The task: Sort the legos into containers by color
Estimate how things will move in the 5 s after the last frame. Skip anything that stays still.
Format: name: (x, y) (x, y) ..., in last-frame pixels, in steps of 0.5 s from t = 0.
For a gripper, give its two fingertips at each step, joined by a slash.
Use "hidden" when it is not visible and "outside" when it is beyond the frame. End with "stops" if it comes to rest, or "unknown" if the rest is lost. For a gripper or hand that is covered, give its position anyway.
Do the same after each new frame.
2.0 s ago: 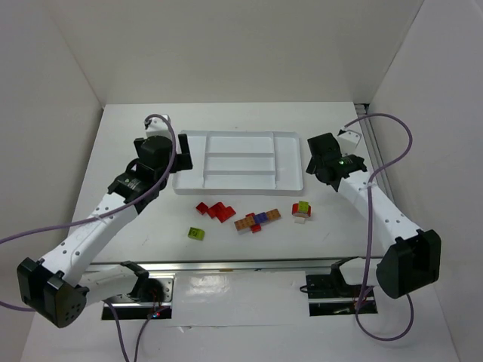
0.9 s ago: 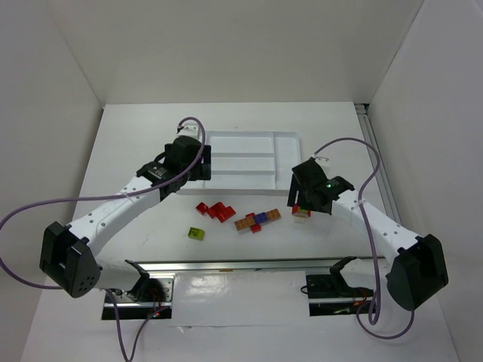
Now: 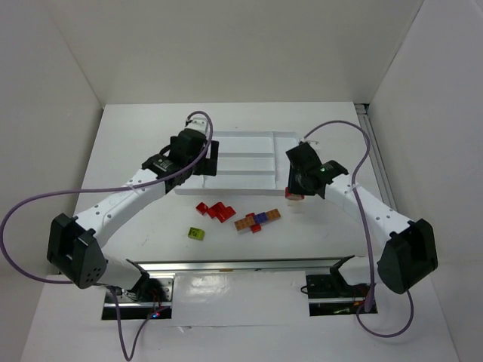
small lime green brick: hidden (281, 170) (273, 171) (275, 173) (276, 171) (288, 151) (286, 148) (262, 149) (256, 149) (254, 149) hidden
rounded red flower brick: (294, 194) (276, 172) (267, 175) (267, 176) (265, 175) (248, 167) (214, 156) (206, 159) (214, 160) (217, 153) (225, 142)
small cream white brick: (294, 203) (273, 182) (270, 185) hidden (267, 186) (243, 179) (212, 166) (202, 168) (209, 169) (214, 162) (222, 151)
robot's left gripper: (188, 160)/(213, 164) (229, 148)/(243, 165) (252, 163)/(263, 184) (259, 167)/(270, 185) (261, 169)/(267, 178) (243, 161)/(249, 169) (199, 149)/(208, 151) (198, 156)/(206, 157) (205, 155)/(213, 156) (207, 146)/(215, 147) (221, 137)/(224, 137)
robot's right gripper: (292, 190)/(302, 191) (279, 168)/(287, 168) (271, 171)/(277, 171) (268, 172)/(275, 173) (267, 171)/(273, 172) (286, 146)/(292, 149) (280, 147)/(288, 150) (257, 142)/(264, 144) (254, 142)/(267, 145) (253, 150)/(269, 153) (235, 152)/(246, 149)

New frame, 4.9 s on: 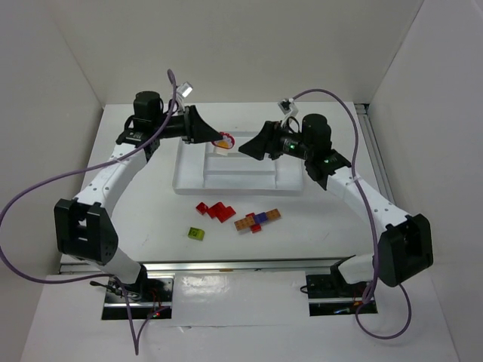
rounded red flower brick: (224, 141) (228, 144) (226, 146) (238, 138) (245, 136) (241, 133) (235, 139) (235, 139) (249, 132) (255, 150) (256, 160)
small cream white brick: (221, 151) (224, 154) (223, 157) (233, 148) (242, 148) hidden hidden hidden (220, 149) hidden hidden
robot's left gripper: (218, 136)/(222, 136) (224, 139)/(226, 139) (224, 143)/(226, 143) (221, 144)/(228, 144) (221, 158)/(230, 154) (233, 149)/(251, 162) (222, 143)/(242, 155) (229, 147)/(236, 152) (216, 149)/(223, 153) (203, 154)/(212, 155) (188, 163)/(196, 162)
robot's right gripper: (239, 148)/(251, 146) (231, 154)/(241, 149) (228, 150)/(231, 149) (234, 144)/(240, 144) (247, 140)/(255, 140) (241, 138)/(249, 139) (237, 144)/(244, 145) (235, 144)/(243, 145) (251, 136)/(258, 139) (258, 149)/(266, 151) (252, 161)/(262, 163)

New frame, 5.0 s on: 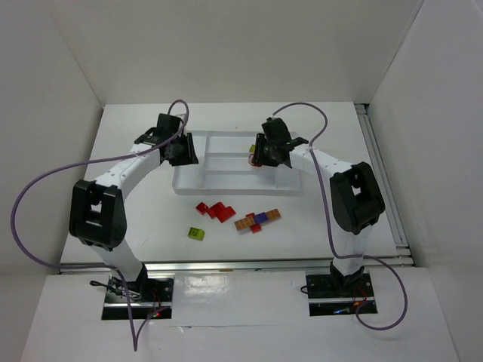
rounded red flower brick: (256, 160) (250, 162) stops
larger lime green brick: (196, 234) (196, 234) (196, 234) (196, 234) (196, 234) (196, 234) (196, 234) (193, 231) (199, 199) (218, 159) (230, 148)
robot's left gripper: (188, 163)/(196, 162) (183, 165)/(198, 163) (183, 160)/(204, 157) (187, 196)/(210, 197) (185, 228)/(204, 220) (187, 238)/(206, 228) (189, 238)/(204, 230) (187, 236)/(201, 228) (186, 210)/(200, 203) (212, 158)/(225, 153) (223, 147)/(236, 141)
robot's right gripper: (252, 161)/(262, 163) (257, 154)/(274, 157) (265, 183)/(282, 184) (263, 209)/(282, 209) (266, 196)/(286, 196) (268, 197)/(288, 197) (267, 197)/(287, 198) (266, 199)/(286, 199) (265, 198)/(285, 198) (273, 191)/(293, 193) (273, 191)/(293, 194)

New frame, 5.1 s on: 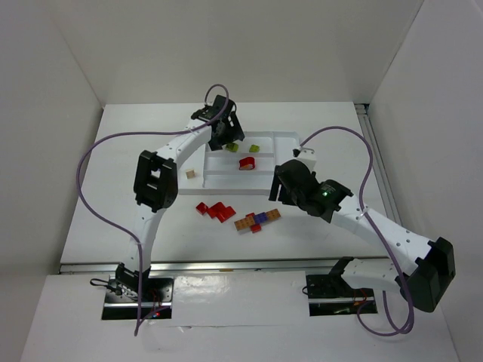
small square red brick: (202, 208) (202, 208) (202, 208) (201, 208) (206, 195) (223, 165) (233, 161) stops
irregular red brick: (216, 210) (216, 210) (216, 210) (215, 207) (214, 207) (214, 207) (214, 207) (214, 207) (213, 207) (219, 178) (222, 164)
robot's left gripper: (222, 148)/(241, 140) (206, 160)/(226, 155) (190, 211)/(210, 204) (194, 211)/(208, 205) (191, 202)/(202, 197) (217, 164)/(227, 160) (210, 168)/(231, 163) (200, 201)/(221, 201) (208, 208)/(216, 208) (215, 178)/(221, 178) (214, 161)/(226, 159)

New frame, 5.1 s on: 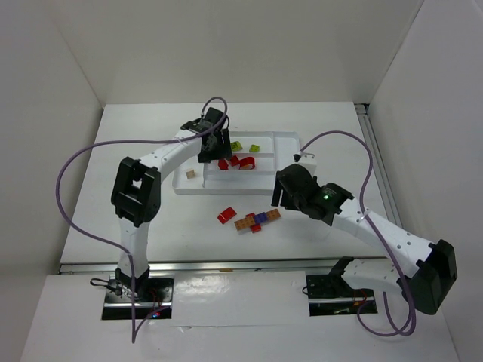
rounded red flower brick: (247, 164) (247, 164) (247, 164) (247, 164) (247, 164) hidden (246, 164) (235, 164) (235, 164) hidden (235, 164)
rectangular red brick: (227, 216) (227, 216) (227, 216) (226, 212) (229, 203) (262, 163) stops
robot's left gripper: (210, 162)/(228, 159) (214, 182)/(234, 184) (213, 214)/(233, 219) (215, 213)/(227, 216) (222, 204)/(231, 206) (257, 168)/(266, 169) (256, 164)/(264, 164) (246, 166)/(261, 166) (247, 160)/(263, 161) (231, 212)/(248, 228) (232, 216)/(245, 234)
robot's right gripper: (275, 197)/(296, 200) (275, 197)/(296, 200) (275, 197)/(295, 200) (275, 197)/(295, 200) (276, 196)/(296, 199) (294, 190)/(314, 197) (298, 193)/(318, 202) (297, 194)/(317, 203) (296, 197)/(315, 205) stops

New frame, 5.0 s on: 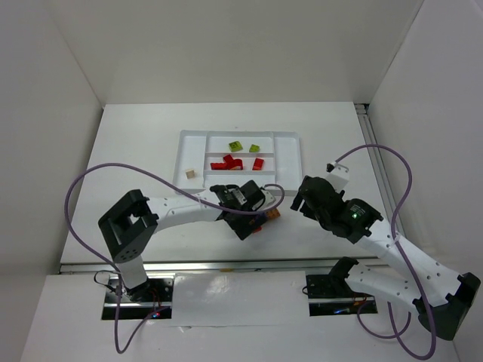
orange-brown brick: (272, 215) (273, 214) (273, 209) (272, 202) (271, 201) (272, 201) (282, 188) (285, 160) (287, 161) hidden hidden
blue brick: (260, 218) (262, 217) (262, 213) (261, 207) (260, 206) (259, 205) (247, 188) (227, 171) (233, 168) (238, 168) (241, 169)
orange-brown brick: hidden hidden hidden (247, 215) (247, 213) (246, 213) (235, 197) (219, 182) (224, 179) (228, 179) (230, 179)
long red brick: (254, 222) (255, 222) (255, 218) (254, 214) (253, 213) (252, 213) (242, 196) (224, 180) (230, 177) (234, 177) (237, 177)
robot's left gripper: (232, 217)/(245, 234) (237, 221)/(243, 229) (239, 221)/(245, 228) (236, 215)/(242, 223) (235, 214)/(241, 222) (235, 215)/(241, 222) (225, 201)/(232, 207) (209, 189)/(217, 193) (216, 187)/(224, 190) (219, 187)/(227, 190) (222, 186)/(230, 190)
robot's right gripper: (296, 199)/(316, 207) (296, 199)/(315, 206) (285, 212)/(303, 219) (281, 203)/(293, 213) (276, 192)/(285, 202) (275, 199)/(276, 201) (283, 186)/(285, 188) (286, 157)/(288, 158) (280, 144)/(292, 149) (248, 170)/(260, 172) (237, 174)/(246, 180)

